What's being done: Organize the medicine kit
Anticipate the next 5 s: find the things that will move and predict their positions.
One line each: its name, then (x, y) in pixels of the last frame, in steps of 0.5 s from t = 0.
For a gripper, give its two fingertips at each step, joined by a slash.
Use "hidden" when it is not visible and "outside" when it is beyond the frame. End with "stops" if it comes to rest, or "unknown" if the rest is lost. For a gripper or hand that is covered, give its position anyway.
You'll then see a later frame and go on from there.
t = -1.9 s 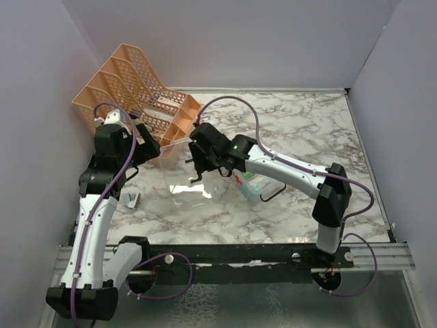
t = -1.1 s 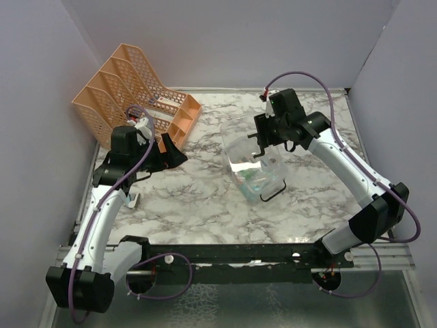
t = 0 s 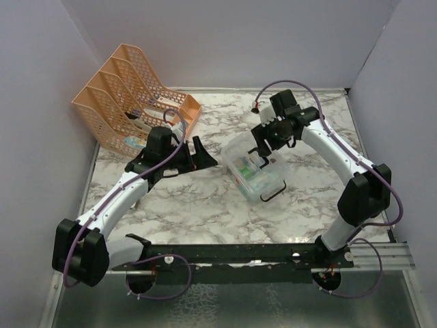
clear lid with black handle: (256, 161) (256, 161) (256, 161) (256, 161) (256, 161) (249, 166) (233, 169) stops
clear medicine box with red cross: (255, 172) (255, 172) (255, 172) (255, 172) (255, 172) (248, 177) (233, 179) stops
robot's left gripper: (202, 166)/(217, 162) (208, 171)/(224, 167) (211, 164)/(226, 157) (217, 165)/(232, 157) (220, 167)/(236, 159) (219, 168)/(235, 161) (203, 165)/(222, 160) (197, 162)/(217, 159) (200, 138)/(221, 139) (212, 139)/(229, 146) (214, 144)/(229, 151)
robot's right gripper: (261, 154)/(272, 146) (259, 154)/(275, 143) (265, 149)/(285, 144) (261, 142)/(283, 143) (259, 153)/(277, 156) (256, 164)/(269, 169) (239, 170)/(253, 176) (244, 168)/(255, 172) (244, 166)/(259, 169) (243, 193)/(250, 188) (244, 201)/(252, 200)

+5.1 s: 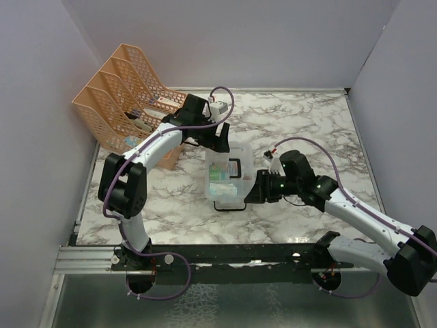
clear lid with black handle: (230, 169) (229, 167) (226, 162) (225, 161) (225, 160) (224, 158) (223, 154) stops
clear medicine box with red cross: (229, 179) (229, 176) (226, 172) (225, 171) (225, 170) (224, 168) (223, 165) stops
robot's left gripper: (214, 144)/(229, 151) (209, 145)/(222, 150) (196, 153)/(210, 155) (190, 157)/(209, 159) (186, 156)/(205, 157) (191, 159)/(207, 159) (190, 163)/(202, 162) (186, 168)/(203, 167) (183, 154)/(202, 152) (188, 151)/(206, 149) (189, 149)/(207, 146)
robot's right gripper: (246, 199)/(253, 198) (251, 194)/(257, 194) (255, 180)/(263, 181) (258, 169)/(269, 170) (249, 167)/(262, 170) (246, 171)/(257, 176) (246, 160)/(255, 163) (246, 155)/(259, 157) (250, 153)/(267, 158) (249, 157)/(265, 167) (246, 157)/(259, 169)

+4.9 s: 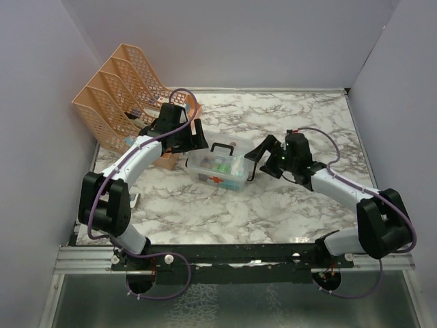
clear lid with black handle: (221, 153) (221, 153) (221, 153) (221, 153) (221, 153) (221, 153) (221, 153) (221, 153) (221, 153) (223, 155) (232, 161)
clear medicine box with red cross: (221, 164) (221, 164) (221, 164) (221, 164) (221, 164) (221, 164) (221, 164) (221, 164) (221, 164) (223, 166) (231, 172)
robot's left gripper: (189, 149)/(207, 146) (190, 149)/(207, 146) (190, 149)/(207, 146) (191, 149)/(207, 146) (192, 148)/(205, 146) (190, 149)/(205, 146) (187, 150)/(204, 147) (188, 149)/(204, 147) (190, 149)/(204, 147) (192, 150)/(206, 148) (210, 165)/(222, 161)
robot's right gripper: (246, 156)/(261, 168) (244, 158)/(253, 171) (244, 159)/(251, 170) (248, 161)/(256, 169) (249, 160)/(256, 166) (247, 159)/(257, 165) (246, 160)/(255, 165) (248, 161)/(255, 164) (247, 160)/(253, 162) (244, 152)/(261, 157) (239, 152)/(255, 152)

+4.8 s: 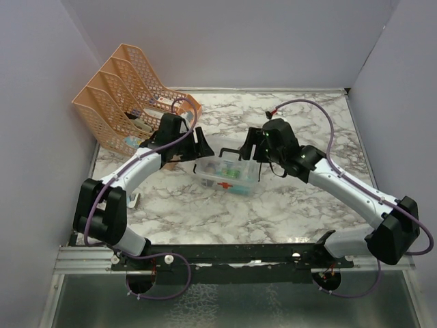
clear lid with black handle: (229, 159) (237, 165) (240, 167) stops
clear medicine box with red cross: (228, 169) (236, 175) (239, 178) stops
robot's left gripper: (201, 157)/(214, 154) (210, 168)/(225, 163) (196, 160)/(214, 155) (192, 172)/(209, 164) (200, 176)/(212, 166) (204, 178)/(212, 163) (206, 178)/(212, 161) (206, 178)/(212, 162) (203, 176)/(210, 163) (205, 173)/(212, 161) (206, 173)/(213, 162)
robot's right gripper: (241, 151)/(258, 152) (237, 156)/(254, 155) (229, 149)/(246, 146) (220, 161)/(241, 153) (221, 164)/(242, 153) (219, 163)/(240, 153) stops

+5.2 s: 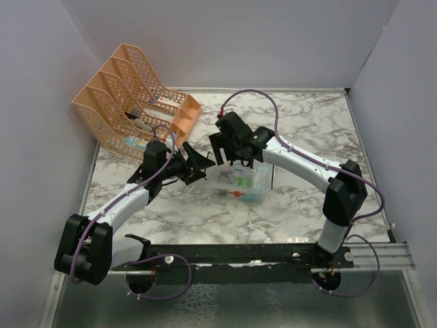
robot's left gripper: (207, 173)/(215, 163) (207, 172)/(216, 166) (208, 173)/(217, 170) (208, 174)/(218, 172) (206, 173)/(219, 172) (207, 172)/(218, 172) (209, 172)/(215, 172) (201, 166)/(219, 166) (198, 161)/(216, 160) (209, 165)/(220, 163) (209, 155)/(219, 152)
robot's right gripper: (218, 160)/(239, 153) (218, 160)/(239, 153) (218, 160)/(239, 153) (218, 160)/(239, 153) (218, 160)/(238, 153) (218, 159)/(238, 153) (217, 159)/(238, 153) (218, 156)/(239, 151) (254, 151)/(279, 155) (259, 169)/(275, 174) (260, 156)/(271, 158)

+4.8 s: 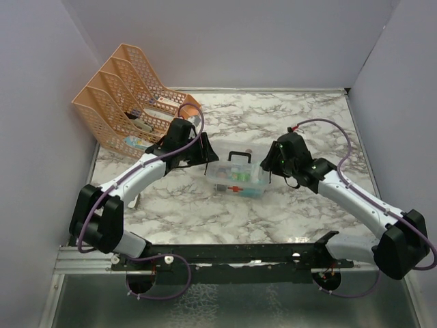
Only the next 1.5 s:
clear lid with black handle: (239, 163) (239, 155) stops
clear medicine box with red cross: (238, 173) (239, 166) stops
robot's left gripper: (209, 161)/(219, 159) (208, 154)/(222, 151) (176, 137)/(200, 136) (134, 150)/(163, 151)
robot's right gripper: (261, 165)/(271, 168) (255, 148)/(270, 150) (273, 141)/(298, 143) (322, 152)/(349, 157)

